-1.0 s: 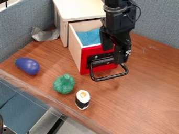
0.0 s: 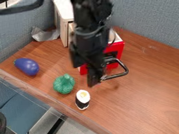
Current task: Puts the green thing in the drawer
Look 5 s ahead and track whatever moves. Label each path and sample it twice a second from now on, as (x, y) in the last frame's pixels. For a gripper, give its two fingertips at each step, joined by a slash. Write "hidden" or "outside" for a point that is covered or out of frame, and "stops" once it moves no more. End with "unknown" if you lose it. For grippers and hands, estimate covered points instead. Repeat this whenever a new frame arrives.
green toy broccoli: (64, 84) (64, 84) (64, 84) (64, 84) (64, 84) (66, 86) (68, 83) (79, 59) (99, 35) (96, 36) (93, 38)
black robot gripper: (78, 67)/(93, 86) (60, 71)/(75, 89) (53, 67)/(67, 83) (61, 71)/(74, 84) (64, 74)/(76, 86) (66, 77)/(73, 84) (68, 74)/(74, 80) (78, 48)/(85, 54) (97, 25)/(104, 29) (95, 26)/(102, 30) (93, 27)/(100, 30)

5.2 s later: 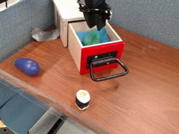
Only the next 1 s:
black robot gripper: (92, 27)/(100, 30) (94, 23)/(108, 30) (98, 21)/(114, 32)

